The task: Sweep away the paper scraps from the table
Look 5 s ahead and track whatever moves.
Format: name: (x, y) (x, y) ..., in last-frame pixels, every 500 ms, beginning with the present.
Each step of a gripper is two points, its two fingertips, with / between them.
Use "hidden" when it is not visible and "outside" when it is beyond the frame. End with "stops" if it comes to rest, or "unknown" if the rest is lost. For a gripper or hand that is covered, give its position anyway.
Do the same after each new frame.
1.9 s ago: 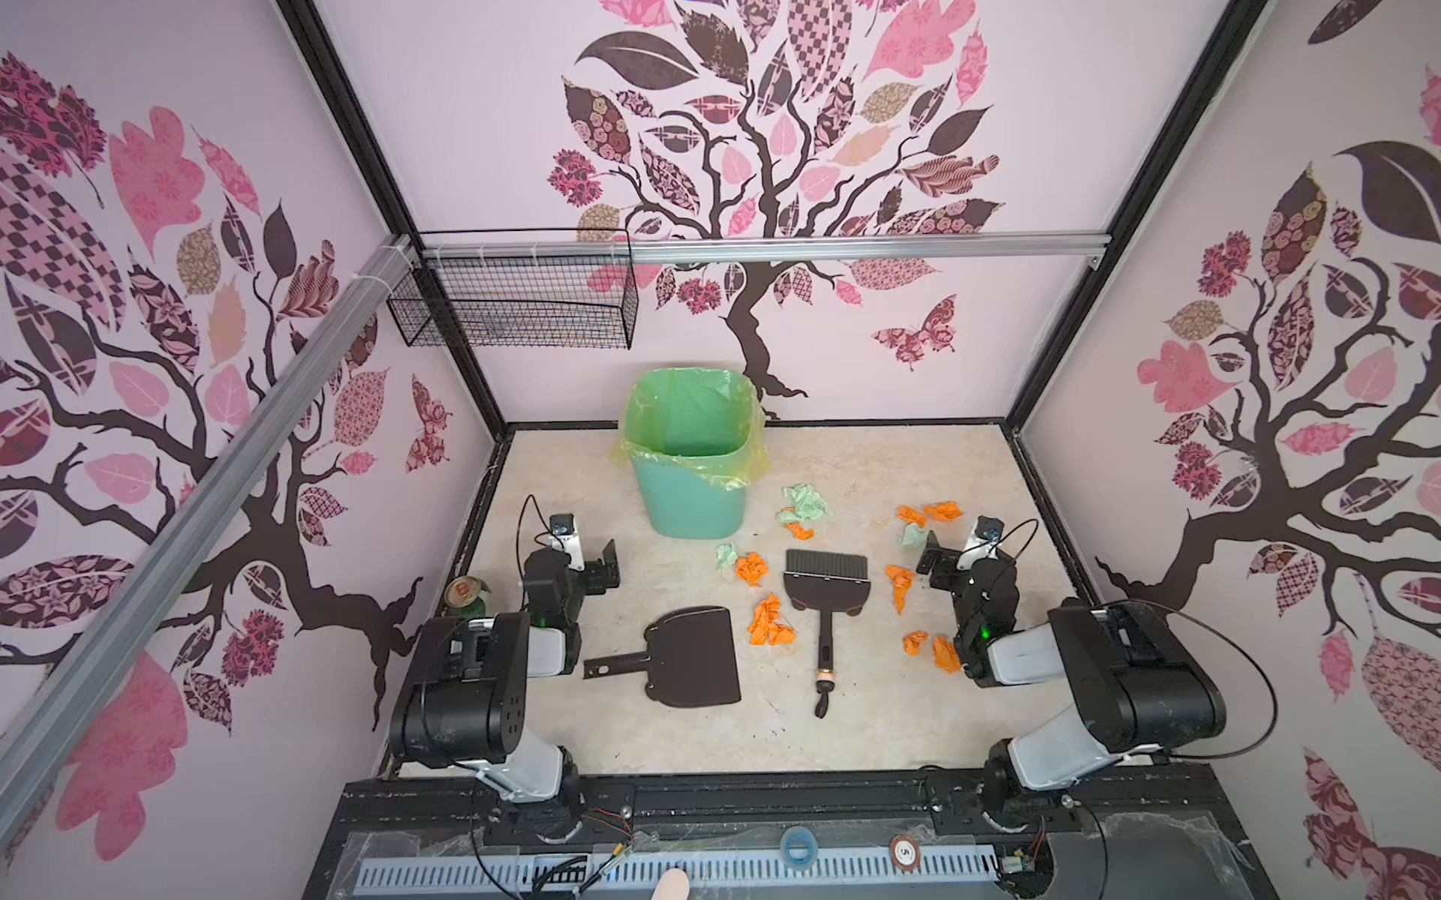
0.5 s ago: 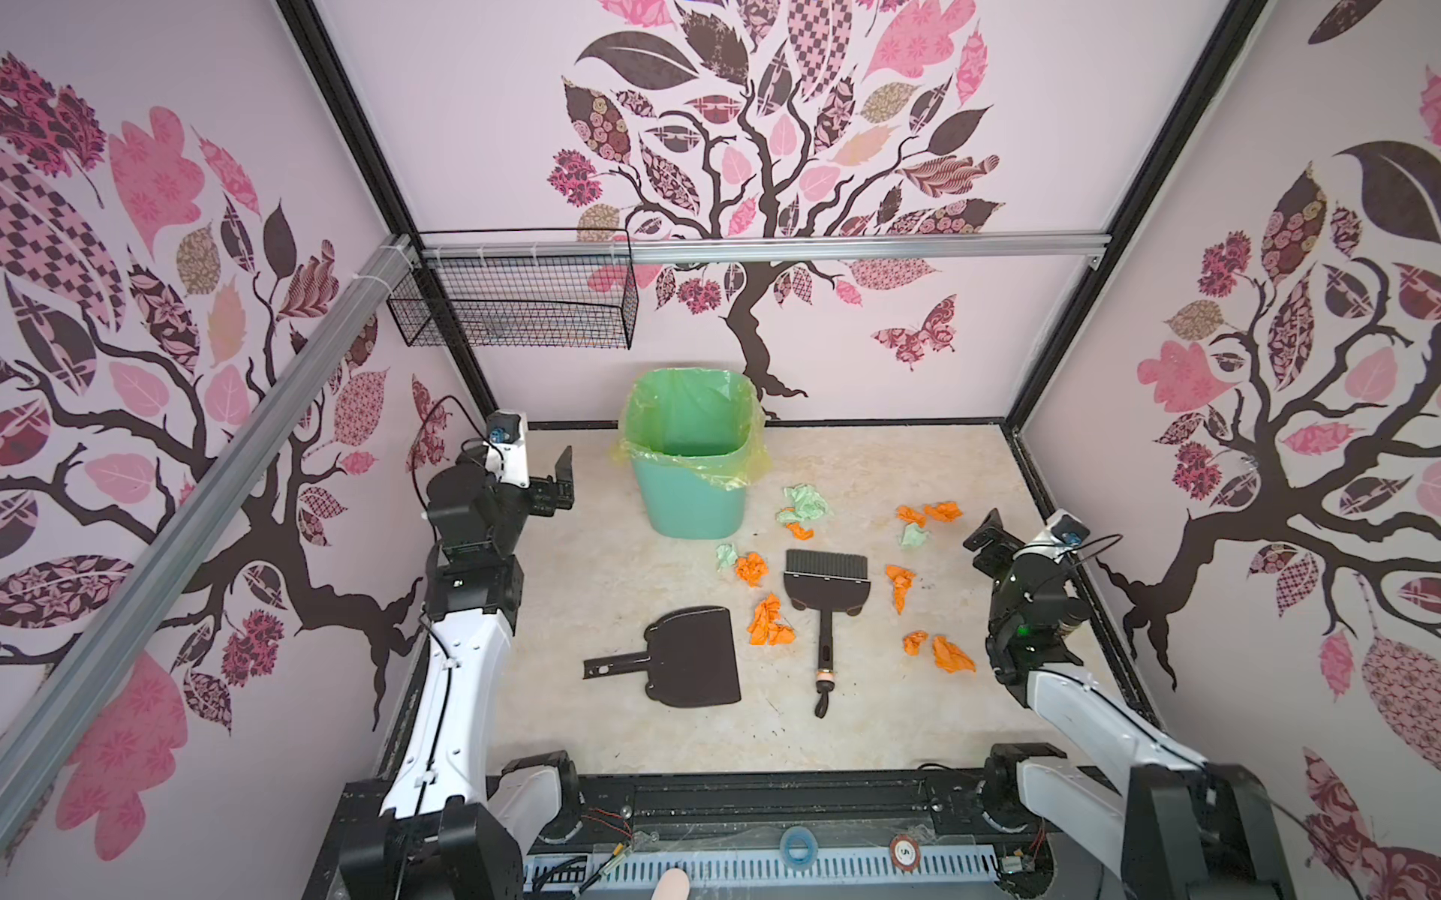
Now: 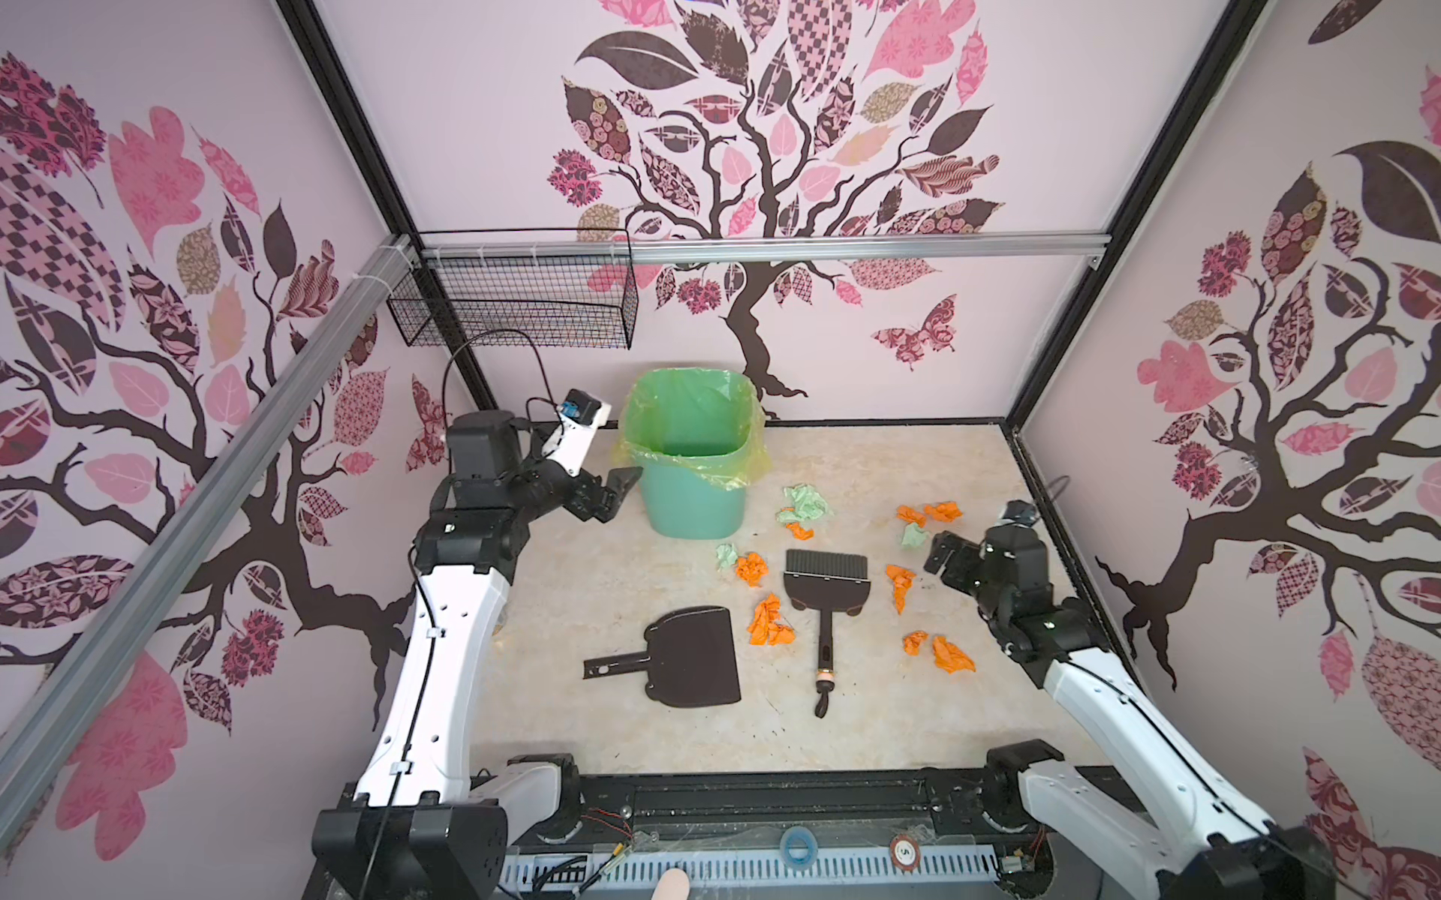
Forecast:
brown hand brush: (826, 607) (826, 607) (826, 607) (828, 609) (832, 601) (817, 575) (820, 571) (817, 574) (814, 579) stops
robot's left gripper: (586, 438)/(635, 469) (620, 517)/(659, 546) (611, 549)/(648, 573) (613, 552)/(649, 575) (617, 556)/(652, 580) (649, 551)/(669, 595) (701, 521)/(714, 573) (749, 549)/(746, 596) (784, 534)/(771, 571) (791, 555)/(782, 573) (795, 566)/(791, 573)
robot's right gripper: (937, 537)/(989, 560) (802, 615)/(857, 614) (810, 655)/(849, 658) (815, 656)/(841, 659) (826, 656)/(839, 657) (822, 625)/(836, 624) (843, 627)/(857, 625) (842, 632)/(856, 630) (839, 634)/(854, 632) stops

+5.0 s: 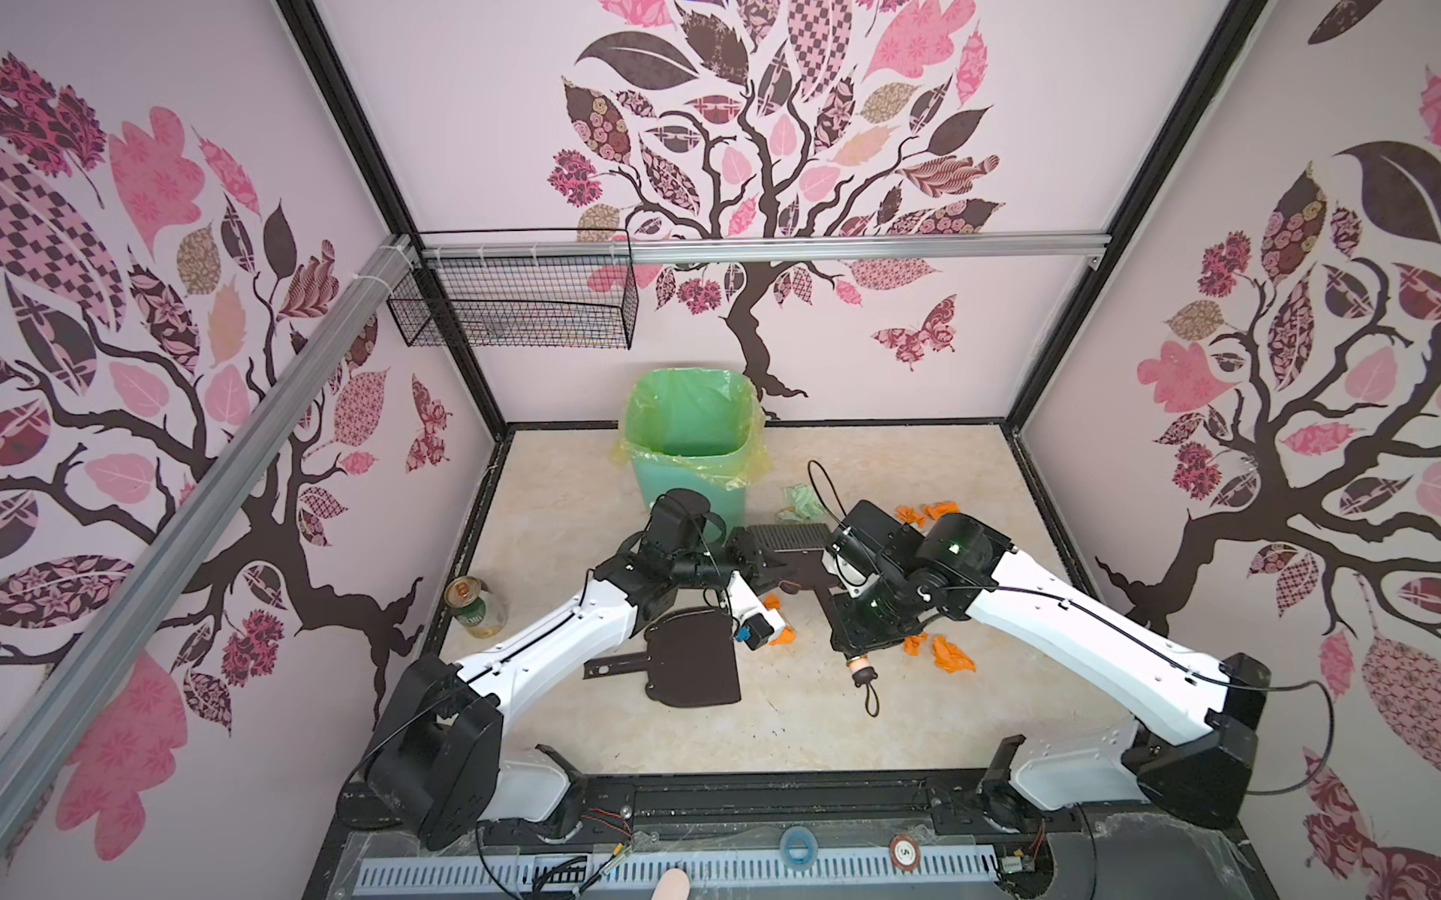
brown hand brush: (804, 583) (795, 592) (804, 591) (813, 589) (810, 586) (809, 583) (810, 583) (811, 583) (816, 605) (819, 621) (814, 618)
robot's left gripper: (795, 566)/(791, 573) (783, 578)/(777, 586) (782, 582)/(775, 591) (784, 565)/(778, 573) (783, 558)/(777, 566) (781, 555)/(775, 564) (782, 556)/(776, 564) (783, 556)/(777, 565) (796, 559)/(781, 582) (788, 563)/(775, 586) (787, 570)/(770, 597)
robot's right gripper: (835, 643)/(849, 640) (842, 602)/(888, 587) (887, 596)/(922, 567) (828, 626)/(855, 585) (832, 624)/(860, 588) (837, 617)/(859, 591) (839, 612)/(857, 590) (842, 606)/(852, 592) (838, 616)/(849, 602) stops

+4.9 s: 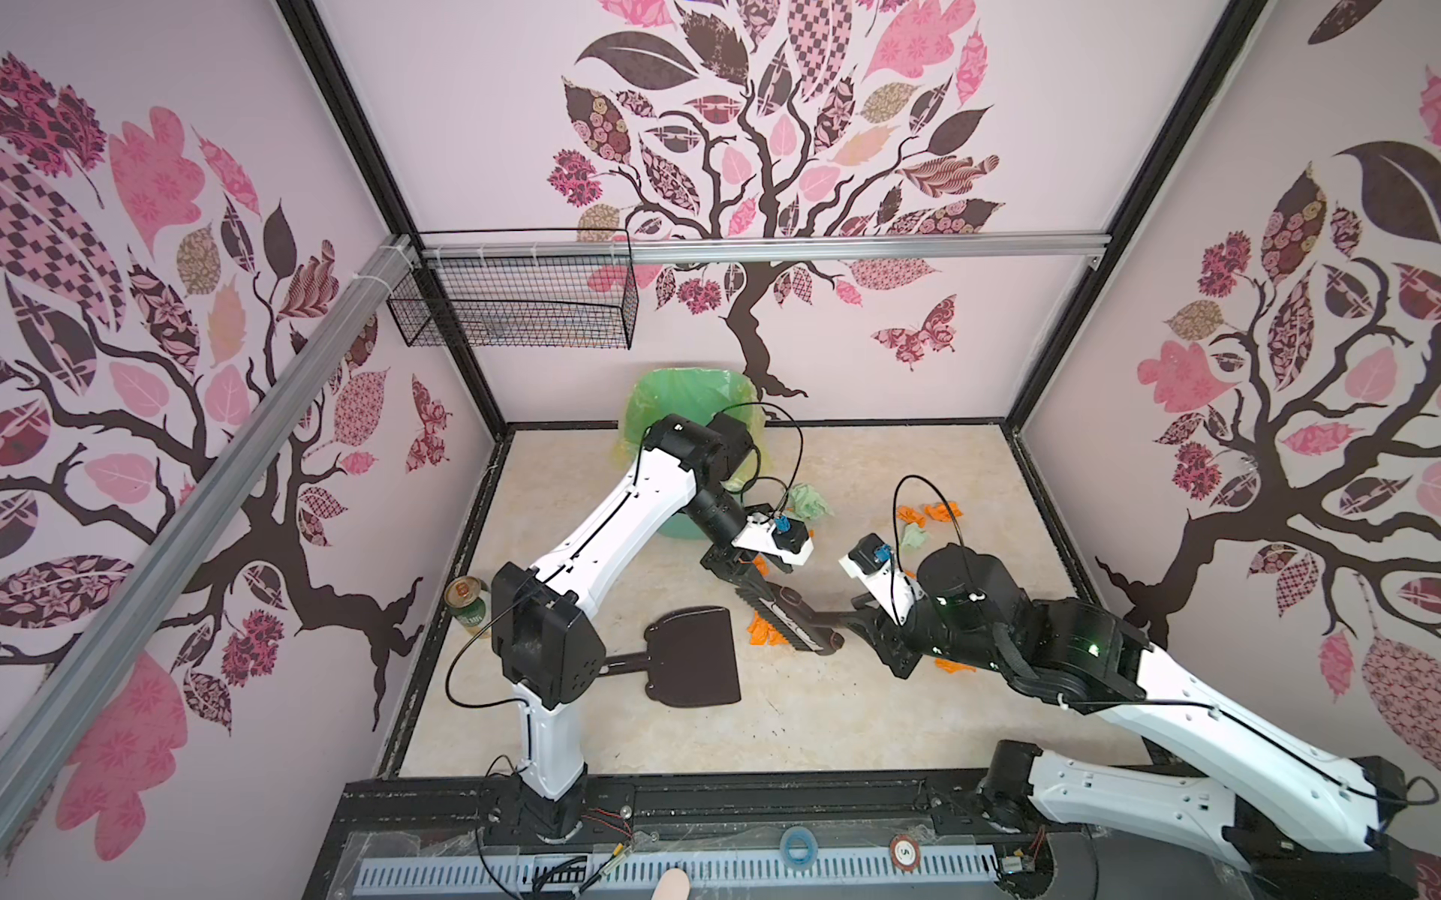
brown hand brush: (815, 619) (811, 614) (808, 614) (799, 614) (796, 612) (814, 594) (877, 566) (879, 544) (864, 553) stops
robot's left gripper: (786, 570)/(769, 597) (789, 581)/(774, 605) (785, 588)/(779, 596) (777, 589)/(771, 598) (772, 589)/(766, 597) (789, 563)/(772, 592) (688, 535)/(680, 611) (602, 591)/(605, 658) (595, 656)/(593, 679) (613, 670)/(612, 685) (616, 667)/(615, 681)
robot's right gripper: (840, 619)/(851, 606) (838, 616)/(848, 603) (839, 623)/(852, 606) (835, 634)/(846, 618) (836, 638)/(844, 625) (854, 627)/(864, 616) (914, 596)/(928, 590) (896, 566)/(910, 561) (884, 578)/(897, 572) stops

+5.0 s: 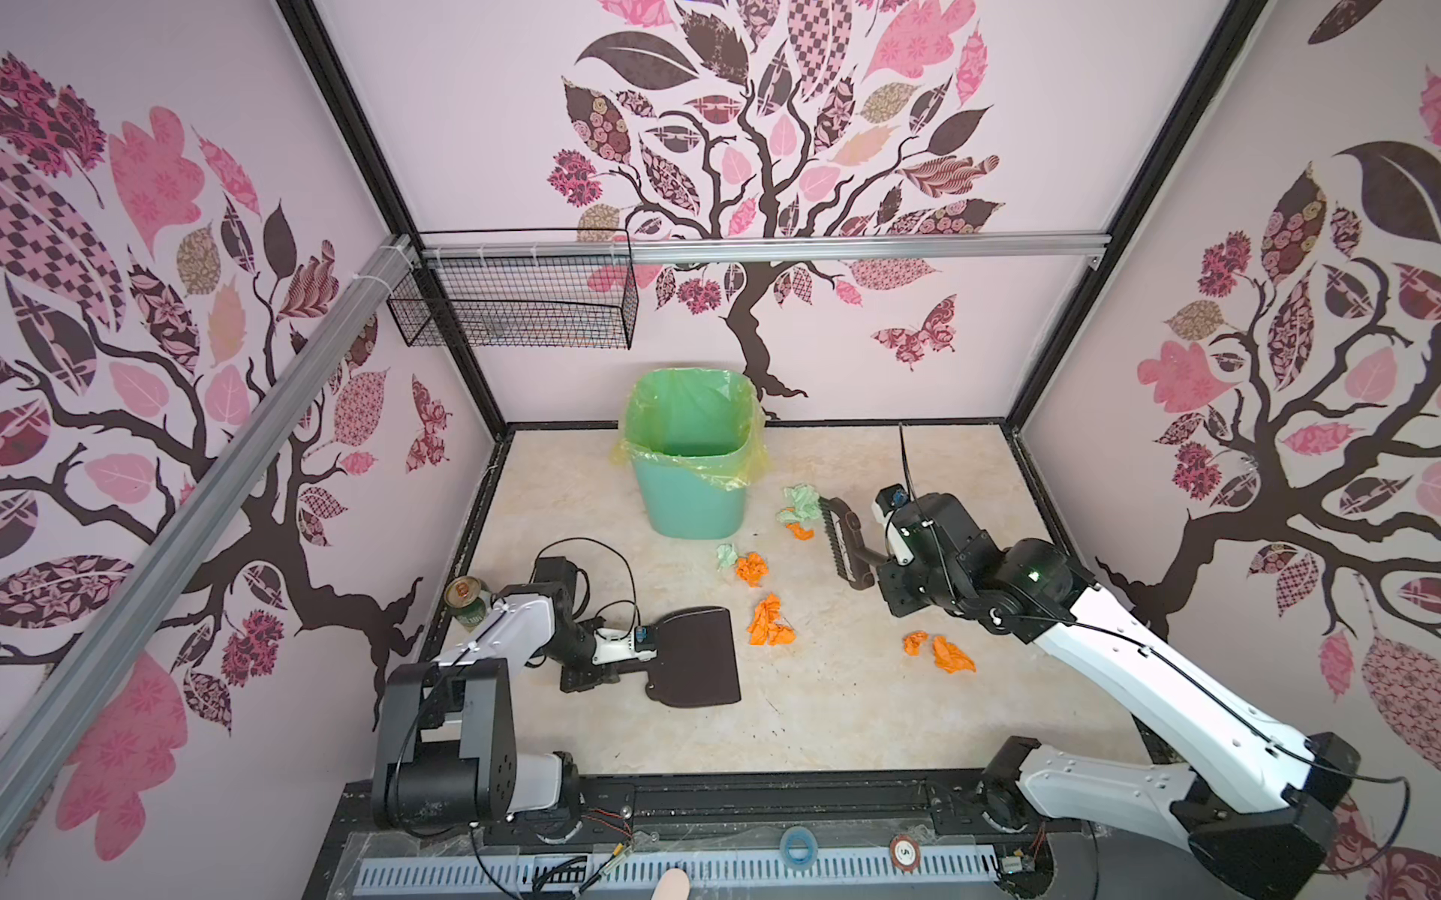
brown hand brush: (860, 549) (854, 544) (847, 510) (841, 475) (821, 479) (803, 523) (787, 562) (768, 571) (758, 579) (768, 567) (811, 554)
brown dustpan: (682, 657) (686, 647) (682, 643) (678, 640) (678, 634) (678, 631) (678, 630) (673, 630) stops
large green paper scrap: (804, 504) (804, 504) (804, 504) (804, 504) (802, 507) (790, 540) hidden hidden hidden hidden (795, 596)
small green paper scrap: (727, 556) (727, 556) (727, 556) (727, 556) (727, 556) (727, 556) (727, 556) hidden hidden hidden (733, 589)
small orange paper scrap: (799, 531) (799, 531) (799, 531) (799, 531) (799, 531) (795, 564) (791, 599) (787, 612) hidden hidden (799, 625)
crumpled orange paper scrap: (750, 567) (750, 567) (750, 567) (750, 567) (750, 567) (750, 567) (747, 573) hidden hidden hidden (750, 603)
robot's left gripper: (616, 667)/(615, 681) (626, 655)/(626, 658) (620, 665)/(620, 667) (611, 659)/(612, 661) (612, 655)/(612, 657) (612, 652)/(612, 654) (612, 652)/(612, 654) (608, 655)/(609, 657) (605, 655)/(605, 657) (605, 656)/(605, 658) (595, 632)/(595, 634)
robot's right gripper: (880, 573)/(893, 567) (876, 575)/(889, 570) (893, 544)/(907, 539) (864, 470)/(874, 462) (843, 481)/(849, 471) (819, 517)/(823, 505) (805, 573)/(806, 559) (784, 546)/(784, 533) (764, 580)/(763, 567) (772, 573)/(774, 559) (833, 548)/(845, 540)

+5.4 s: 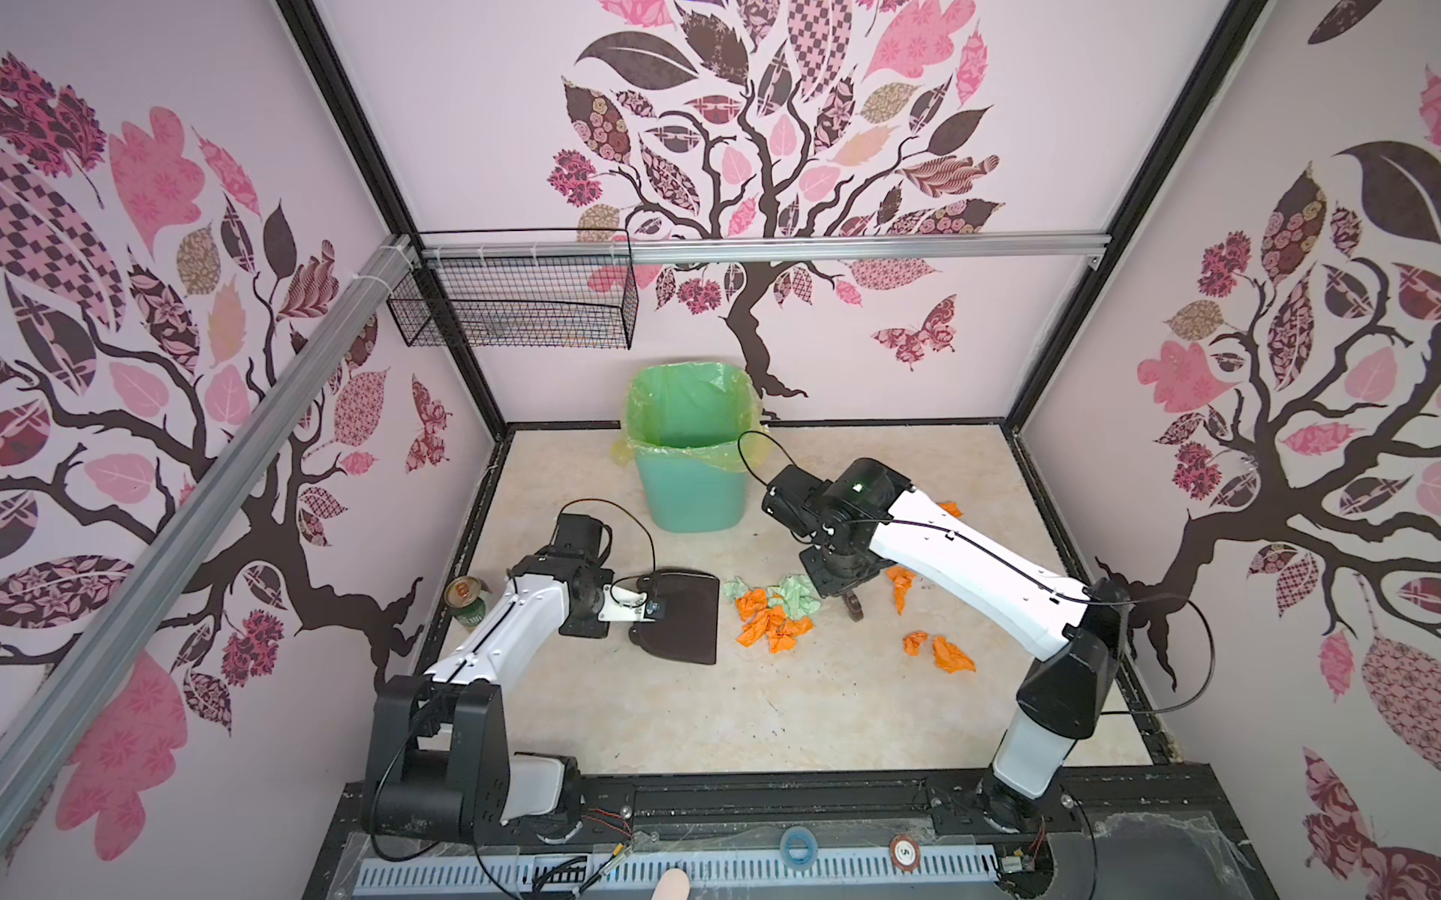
brown hand brush: (840, 574) (856, 580) (813, 587) (764, 594) (765, 585) (827, 573) (845, 612) (825, 643) (767, 655) (774, 608) (815, 576)
brown dustpan: (664, 614) (664, 601) (674, 609) (683, 623) (684, 625) (676, 620) (669, 648) (673, 673) (677, 675) (687, 666) (694, 648)
large green paper scrap: (795, 596) (795, 596) (768, 602) (729, 608) (715, 609) (715, 602) (717, 627) (725, 651) (704, 657) (707, 646) (715, 627)
small green paper scrap: (734, 589) (734, 589) (725, 598) (710, 606) (703, 598) (702, 584) (700, 609) (709, 631) (692, 643) (694, 635) (701, 616)
small orange paper scrap: (799, 625) (799, 625) (787, 646) (777, 671) (781, 679) (781, 679) (781, 679) (785, 679) (743, 706) (739, 699) (750, 679)
crumpled orange paper scrap: (750, 603) (750, 603) (739, 621) (718, 642) (707, 645) (701, 637) (693, 665) (698, 693) (686, 694) (689, 680) (698, 661)
large orange paper scrap: (770, 630) (770, 630) (762, 647) (753, 666) (752, 670) (752, 670) (754, 672) (758, 674) (717, 700) (712, 694) (723, 675)
robot's left gripper: (602, 610)/(602, 612) (598, 592)/(598, 594) (615, 596)/(614, 598) (620, 624)/(620, 626) (622, 630)/(622, 632) (614, 622)/(614, 624) (601, 644)/(601, 646) (605, 675)/(605, 677) (614, 675)/(613, 677) (618, 670)/(618, 672) (626, 660)/(626, 663)
robot's right gripper: (839, 579)/(852, 573) (862, 585)/(874, 578) (807, 592)/(819, 585) (767, 594)/(778, 589) (764, 572)/(776, 567) (832, 571)/(845, 567) (863, 618)/(876, 613) (829, 647)/(842, 641) (769, 652)/(781, 648) (778, 622)/(791, 619) (818, 572)/(832, 570)

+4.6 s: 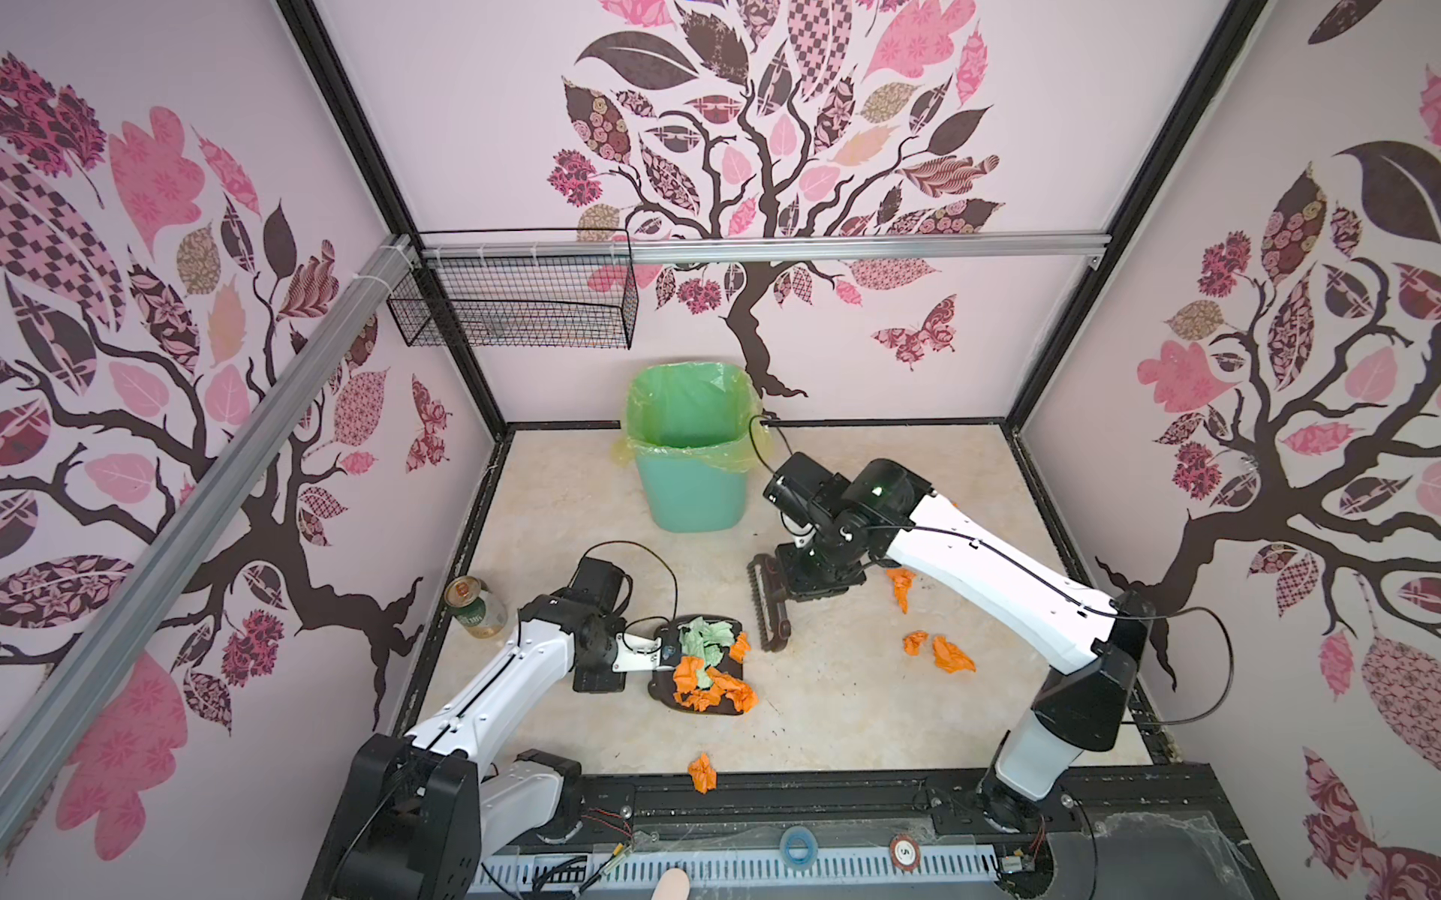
brown hand brush: (779, 596) (824, 571) (840, 581) (840, 583) (834, 583) (831, 592) (825, 592) (822, 592) (819, 592) (844, 571) (817, 592)
brown dustpan: (689, 664) (696, 643) (689, 626) (687, 619) (692, 647) (694, 652) (694, 652) (695, 652) (691, 641) (689, 664) (684, 650)
large green paper scrap: (709, 643) (716, 623) (713, 606) (725, 587) (738, 591) stops
small green paper scrap: (696, 632) (702, 612) (699, 598) (712, 574) stops
small orange paper scrap: (741, 695) (752, 675) (755, 659) stops
crumpled orange paper scrap: (691, 677) (700, 657) (712, 638) (727, 619) (748, 623) (752, 623) stops
large orange paper scrap: (714, 691) (725, 670) (728, 653) (732, 643) (737, 660) (739, 664) (739, 664) (739, 664) (739, 657) (741, 679) (743, 666)
robot's left gripper: (620, 667)/(620, 669) (629, 651)/(629, 653) (634, 635)/(634, 637) (628, 625)/(628, 627) (626, 661)/(626, 664) (624, 650)/(625, 665) (620, 656)/(620, 679) (619, 669)/(619, 681) (621, 650)/(621, 653) (615, 676)/(615, 679) (610, 659)/(610, 661)
robot's right gripper: (789, 596)/(802, 594) (832, 577)/(846, 576) (854, 593)/(867, 591) (849, 591)/(862, 590) (843, 591)/(857, 590) (840, 600)/(853, 598) (835, 600)/(849, 598) (834, 601)/(847, 599) (832, 601)/(845, 599) (848, 580)/(862, 577) (819, 588)/(832, 584)

